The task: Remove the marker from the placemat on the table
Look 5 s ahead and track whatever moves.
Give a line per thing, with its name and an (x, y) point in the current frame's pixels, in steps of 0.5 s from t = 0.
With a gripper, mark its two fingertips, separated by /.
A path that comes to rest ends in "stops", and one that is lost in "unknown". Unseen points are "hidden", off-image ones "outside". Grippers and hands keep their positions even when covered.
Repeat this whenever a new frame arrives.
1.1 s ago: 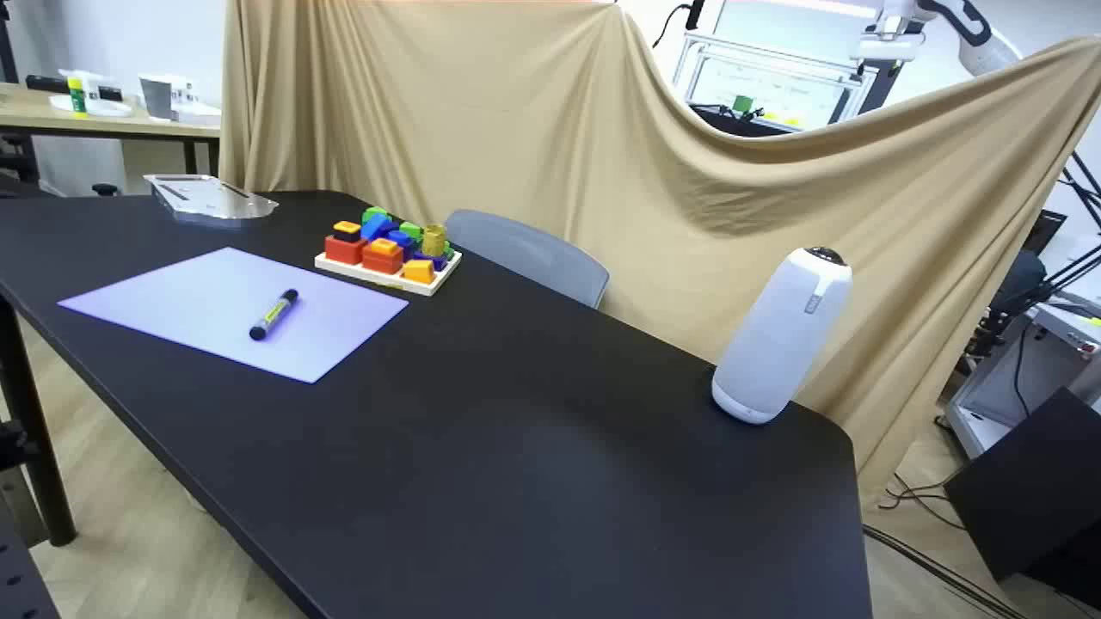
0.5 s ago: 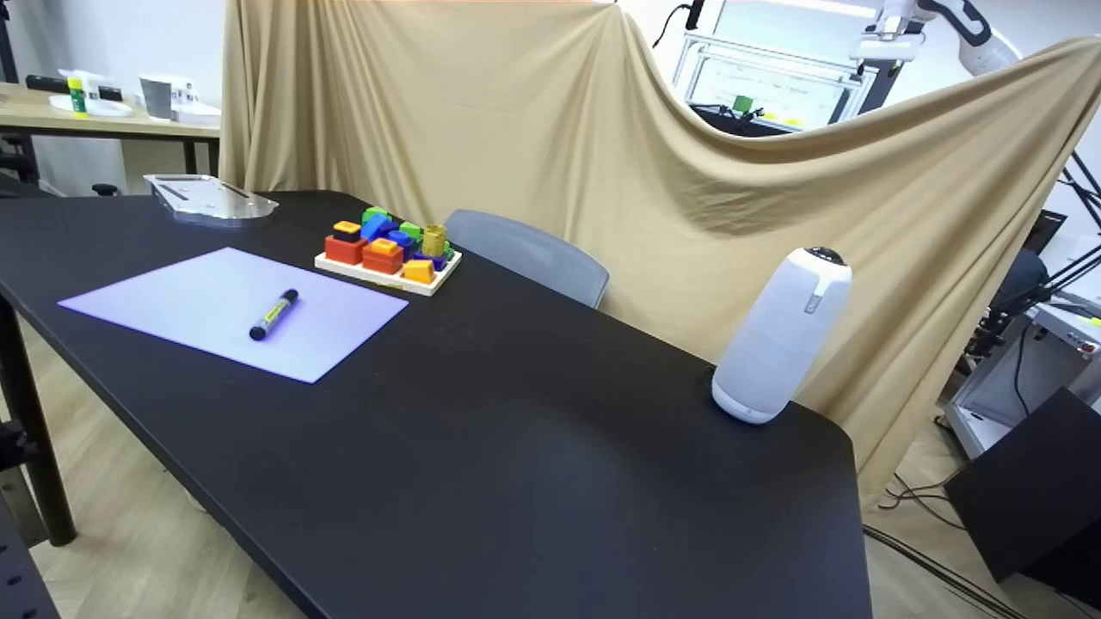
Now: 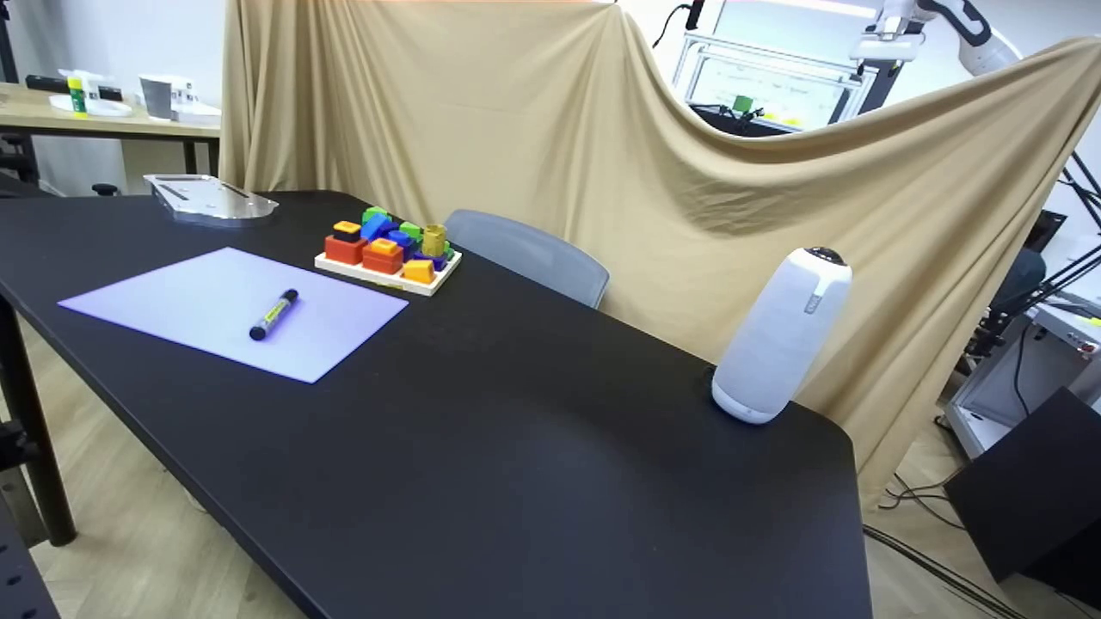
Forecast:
black two-finger gripper: outside outside (290, 90)/(382, 105) (254, 112)/(341, 125) (199, 160)/(279, 170) (199, 172)/(279, 183) (213, 230)/(290, 248) (221, 258)/(297, 276) (228, 276)/(302, 291) (240, 291)/(302, 303) (265, 304)/(291, 310)

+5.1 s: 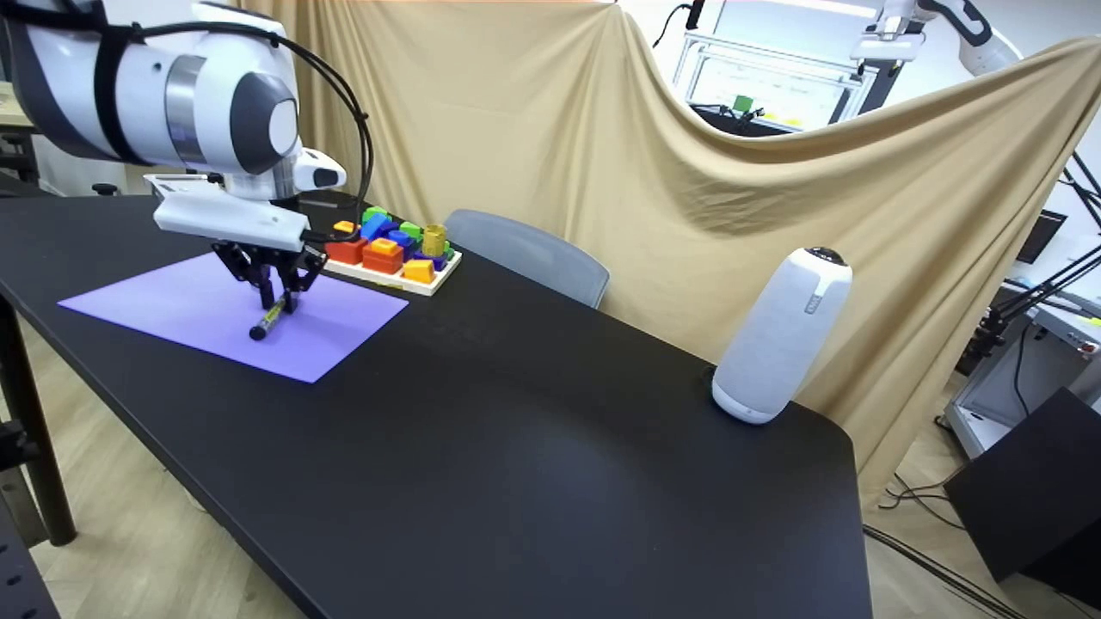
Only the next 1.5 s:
yellow and black marker: (273, 313) (318, 301) (359, 315) (380, 342)
black two-finger gripper: (268, 306)/(289, 311) (318, 293)/(336, 298) (362, 307)/(378, 312) (386, 334)/(401, 340)

